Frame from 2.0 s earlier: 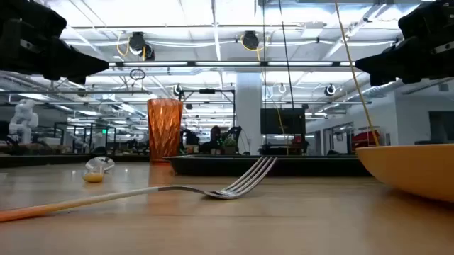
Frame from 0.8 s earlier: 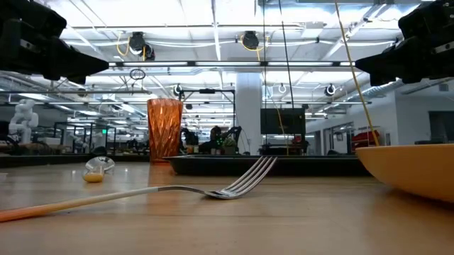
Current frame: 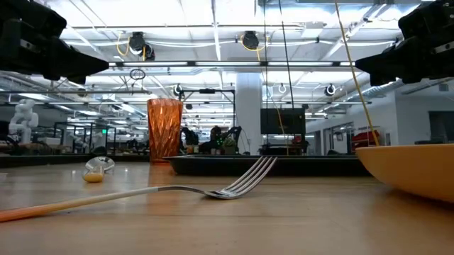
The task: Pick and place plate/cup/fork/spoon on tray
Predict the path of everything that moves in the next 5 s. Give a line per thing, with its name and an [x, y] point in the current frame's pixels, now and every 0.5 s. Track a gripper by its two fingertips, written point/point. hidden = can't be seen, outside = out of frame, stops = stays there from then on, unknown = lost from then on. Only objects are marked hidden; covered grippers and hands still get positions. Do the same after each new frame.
robot's left gripper: [109, 65]/[107, 64] [109, 65]/[107, 64] [109, 65]/[107, 64] [109, 64]/[107, 63] [109, 64]/[107, 63] [109, 65]/[107, 63] [107, 14]/[105, 11] outside outside outside outside
robot's right gripper: [362, 72]/[362, 72] [362, 72]/[362, 72] [362, 72]/[362, 72] [362, 72]/[362, 72] [362, 71]/[362, 71] [361, 68]/[361, 68] [361, 68]/[361, 68] [361, 68]/[361, 68] [351, 70]/[351, 70] [349, 51]/[349, 51] outside

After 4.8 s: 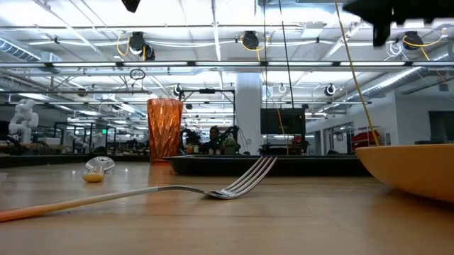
orange faceted cup: [165, 130] [165, 130] [165, 130] [165, 130] [165, 130] [165, 130] [165, 130] [162, 130] [164, 123] [183, 90] [209, 55]
robot's left gripper: outside outside [178, 5]/[179, 3] [172, 35]/[175, 32] [173, 51]/[172, 50] [168, 90]/[166, 90] [167, 101]/[165, 101] [164, 108]/[163, 109] [160, 105]/[160, 105] [180, 64]/[179, 64] [201, 36]/[201, 36]
robot's right gripper: outside outside [306, 61]/[306, 61] [307, 66]/[307, 66] [307, 66]/[307, 66] [308, 67]/[308, 67] [310, 70]/[310, 70] [310, 70]/[310, 70] [310, 70]/[310, 70] [310, 70]/[310, 70] [311, 75]/[311, 75]

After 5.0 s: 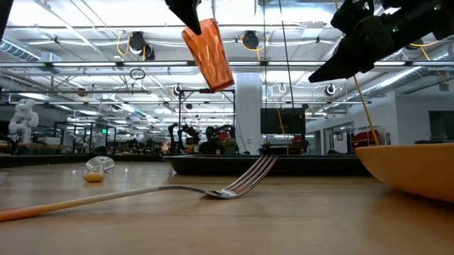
orange faceted cup: [209, 55] [210, 99] [211, 122] [212, 130] stops
orange plate: [426, 171] [426, 171] [426, 171] [426, 171] [426, 171] [426, 171] [426, 171] [426, 171] [426, 171] [425, 162] [425, 152]
robot's left gripper: [201, 36]/[201, 36] [206, 80]/[206, 80] [208, 99]/[208, 99] [210, 109]/[209, 109] [214, 108]/[213, 108] [214, 95]/[212, 95] [217, 41]/[213, 36] [215, 29]/[207, 25] [204, 36]/[196, 32] [200, 30]/[187, 23] [200, 29]/[188, 22]
robot's right gripper: [311, 75]/[311, 75] [311, 75]/[311, 75] [312, 77]/[312, 77] [313, 78]/[313, 78] [313, 79]/[313, 79] [313, 79]/[313, 79] [340, 86]/[340, 86] outside outside outside outside

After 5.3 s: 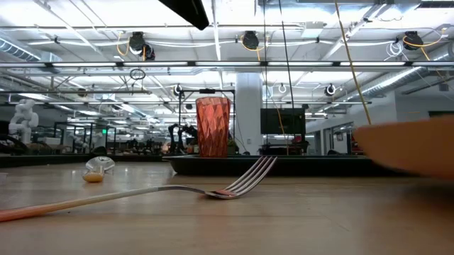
orange plate: [424, 147] [424, 171] [417, 145] [407, 97] [397, 48] [357, 54] [311, 81] [315, 123] [318, 138] [320, 146] [322, 154]
robot's left gripper: [206, 25]/[194, 17] [211, 21]/[199, 12] [212, 20]/[202, 12] [210, 21]/[200, 13] [199, 24]/[188, 17] [175, 69]/[165, 69] [166, 95]/[159, 100] [184, 90]/[179, 94] [185, 89]/[181, 93] [193, 85]/[188, 88] [192, 85]/[188, 88]
robot's right gripper: outside outside outside outside outside [394, 43]/[394, 43] [334, 81]/[334, 81] [335, 127]/[335, 127] [341, 150]/[341, 150] [344, 157]/[344, 157] [342, 157]/[339, 153]

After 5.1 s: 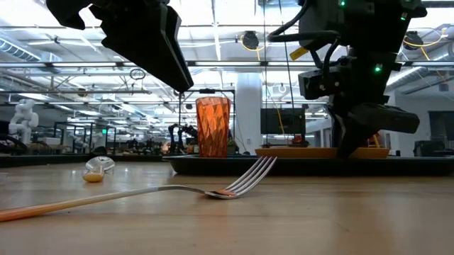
fork with orange handle: [138, 192] [138, 192] [138, 192] [138, 192] [138, 192] [139, 191] [140, 189] [144, 170] [173, 99] [202, 73] [221, 88]
robot's left gripper: [192, 85]/[188, 88] [189, 88]/[183, 91] [143, 88]/[124, 75] [143, 97]/[112, 73] [173, 136]/[167, 136] [177, 176]/[177, 187] [176, 194]/[177, 197] [186, 185]/[186, 186] [220, 90]/[221, 90] [240, 51]/[240, 51] [253, 72]/[254, 72]
robot's right gripper: [342, 157]/[339, 152] [338, 120]/[334, 116] [346, 57]/[338, 59] [353, 49]/[343, 51] [351, 48]/[341, 50] [351, 47]/[341, 49] [351, 47]/[341, 49] [353, 48]/[342, 50] [358, 50]/[347, 51] [358, 30]/[350, 32] [342, 31]/[339, 27]

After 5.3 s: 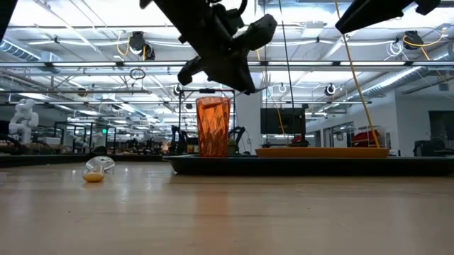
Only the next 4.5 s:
fork with orange handle: [232, 97] [236, 127] [239, 147] [239, 154] [239, 161] stops
robot's left gripper: [252, 90]/[253, 89] [250, 109]/[251, 108] [246, 138]/[248, 137] [242, 144]/[244, 144] [245, 164]/[246, 163] [241, 163]/[245, 162] [240, 161]/[244, 160] [241, 160]/[245, 159] [237, 140]/[243, 139] [234, 148]/[245, 147]
robot's right gripper: [341, 30]/[338, 26] [338, 28]/[336, 23] [334, 39]/[332, 32] [332, 30]/[331, 24] [330, 25]/[329, 19] [330, 26]/[329, 19] [330, 27]/[328, 21] [331, 28]/[328, 22] [335, 36]/[332, 30] [337, 37]/[333, 32]

